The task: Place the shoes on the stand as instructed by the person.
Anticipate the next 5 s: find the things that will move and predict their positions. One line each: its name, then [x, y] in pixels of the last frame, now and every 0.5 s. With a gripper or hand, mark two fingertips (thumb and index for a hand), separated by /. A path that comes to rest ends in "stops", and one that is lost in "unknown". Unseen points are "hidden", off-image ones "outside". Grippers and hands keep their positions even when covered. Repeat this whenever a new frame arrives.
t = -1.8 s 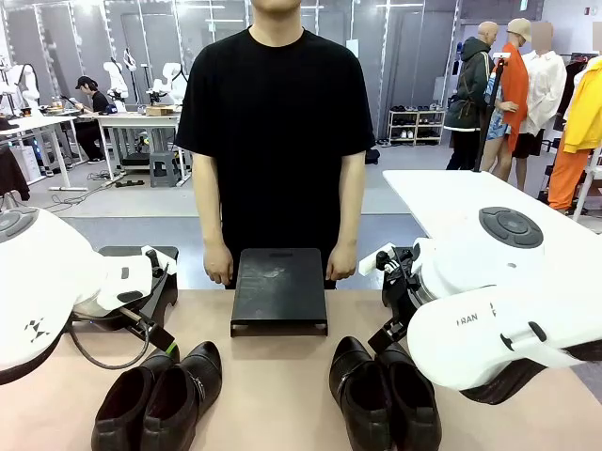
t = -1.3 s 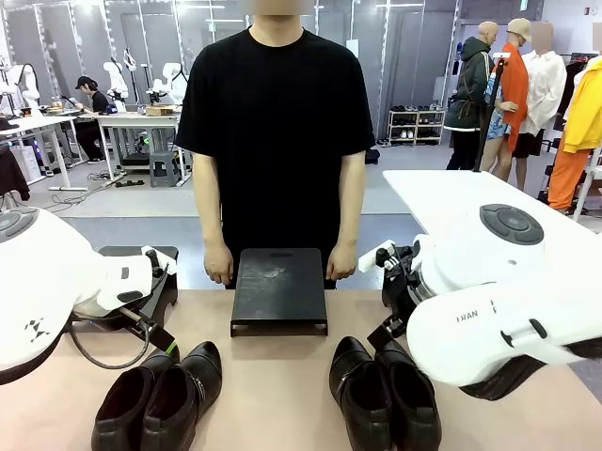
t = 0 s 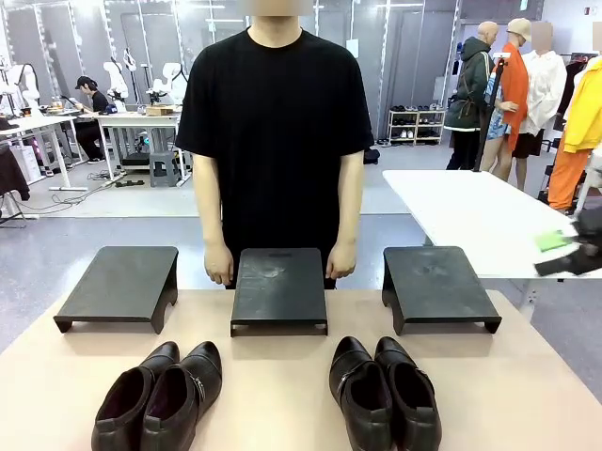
hand on the left: [231, 278]/[228, 285] [232, 278]/[229, 285] [231, 263]/[227, 271] [230, 200]/[226, 215] [255, 180]/[263, 197] [249, 213]/[259, 235] [245, 210]/[254, 233] [257, 204]/[262, 230] [266, 200]/[266, 227] stops
hand on the right: [326, 275]/[333, 279] [326, 275]/[333, 279] [329, 277]/[335, 281] [338, 279]/[344, 282] [333, 274]/[339, 277] [322, 267]/[328, 270] [321, 270]/[327, 273] [332, 269]/[337, 271] [342, 268]/[347, 271] [350, 267]/[355, 271] [348, 269]/[353, 273]
robot's left gripper: outside outside outside outside outside outside outside outside outside [92, 315]/[74, 315] [118, 379]/[84, 368]
robot's right gripper: [538, 271]/[539, 244] outside outside stops

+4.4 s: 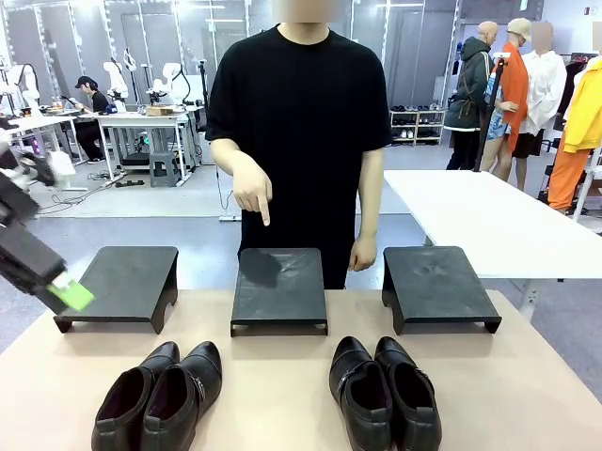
pair of black leather shoes: [157, 398] [157, 398] [157, 398] [157, 398] [157, 398] [157, 398] [157, 398] [157, 399] [156, 399] [155, 399] [156, 353]
robot's left gripper: [79, 296]/[66, 301] [114, 370]/[82, 358] [130, 374]/[92, 365] [130, 378]/[93, 369] [159, 396]/[108, 394] [165, 401]/[113, 396] [173, 402]/[122, 400] [162, 412]/[136, 412] [156, 415]/[134, 415] [150, 414]/[146, 413] [151, 360]/[147, 360]

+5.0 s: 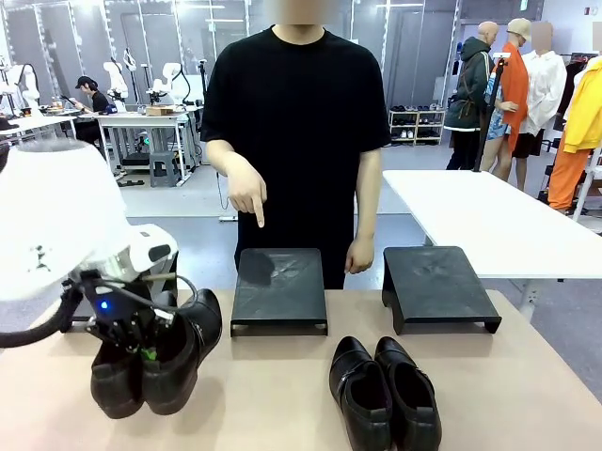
pair of black leather shoes: [156, 353] [152, 347] [173, 330] [201, 308] [241, 278] [264, 264] [275, 265] [277, 273] stops
hand on the left: [264, 199]/[262, 226] [266, 197]/[262, 225] [266, 197]/[263, 224] [266, 197]/[263, 224] outside outside outside outside outside outside [243, 260]/[238, 266]
robot's left gripper: [151, 360]/[147, 360] [146, 350]/[142, 350] [152, 349]/[148, 349] [208, 312]/[204, 312] [245, 273]/[242, 273] [268, 264]/[265, 264] [275, 272]/[272, 271] [276, 278]/[273, 278] [284, 279]/[266, 278] [289, 274]/[264, 273] [296, 267]/[258, 267]

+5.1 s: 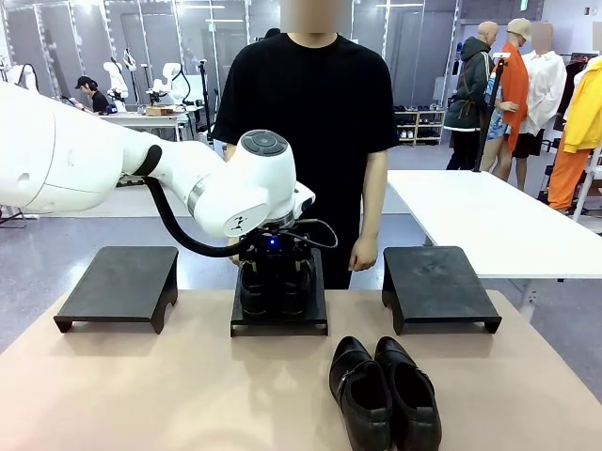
hand on the left: [243, 260]/[238, 266] [241, 265]/[237, 270] [240, 269]/[236, 275] [240, 271]/[235, 277] [240, 272]/[235, 278] [240, 272]/[235, 278] [239, 272]/[234, 279] [238, 276]/[234, 283] [236, 281]/[231, 288] [225, 283]/[219, 292] [216, 284]/[211, 294]
hand on the right: [349, 268]/[355, 271] [347, 269]/[352, 273] [344, 271]/[350, 275] [343, 272]/[349, 275] [344, 272]/[350, 275] [344, 271]/[350, 275] [343, 271]/[349, 274] [335, 265]/[342, 268] [390, 101]/[411, 87] [381, 124]/[401, 117] [374, 214]/[394, 233]
robot's left gripper: [296, 267]/[258, 267] [296, 268]/[258, 267] [296, 268]/[258, 267] [295, 255]/[257, 255] [268, 233]/[225, 241] [203, 223]/[171, 254] [66, 235]/[66, 283] outside outside outside outside

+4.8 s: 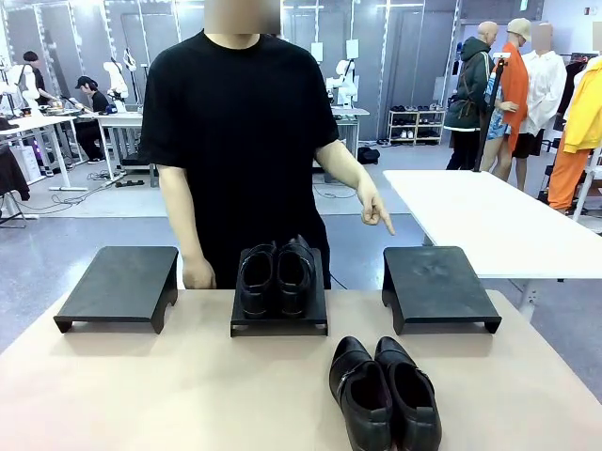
hand on the left: [214, 284]/[209, 293] [219, 285]/[214, 294] [226, 282]/[221, 290] [233, 279]/[229, 286] [239, 277]/[235, 283] stops
hand on the right: [374, 216]/[393, 235] [374, 211]/[396, 229] [377, 211]/[399, 230] [379, 210]/[402, 231] [382, 209]/[406, 232] [381, 209]/[406, 233] [380, 210]/[404, 235] [381, 210]/[406, 234] [382, 210]/[407, 231] stops
robot's right gripper: outside outside [590, 282]/[581, 253] [491, 300]/[459, 279] [461, 337]/[417, 331] [446, 351]/[398, 350] [420, 374]/[371, 380] [409, 395]/[361, 404] [400, 406]/[371, 412] [398, 408]/[377, 412] [391, 410]/[387, 410]

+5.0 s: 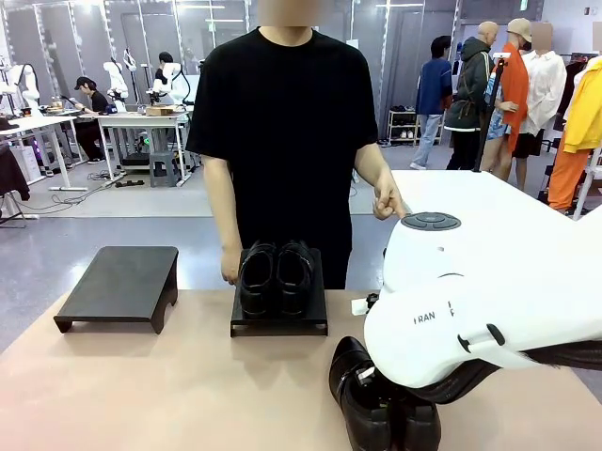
pair of black leather shoes: [386, 396] [423, 357] [454, 327] [468, 316] [477, 297] [476, 266] [457, 256] [446, 257] [442, 264] [439, 269] [437, 270]
hand on the right: [382, 208]/[407, 227] [380, 204]/[405, 226] [377, 199]/[403, 223] [375, 195]/[401, 219] [374, 194]/[400, 219] [373, 192]/[400, 217] [373, 189]/[400, 214] [373, 186]/[400, 210] [372, 188]/[398, 212] [373, 189]/[398, 214] [373, 189]/[393, 211]
robot's right gripper: [391, 410]/[387, 410] [412, 387]/[408, 388] [475, 323]/[470, 324] [478, 326]/[474, 326] [491, 303]/[487, 303] [486, 268]/[482, 268] [464, 258]/[460, 258] [455, 263]/[451, 263] [448, 269]/[445, 269] [446, 274]/[442, 275] [461, 266]/[429, 267]

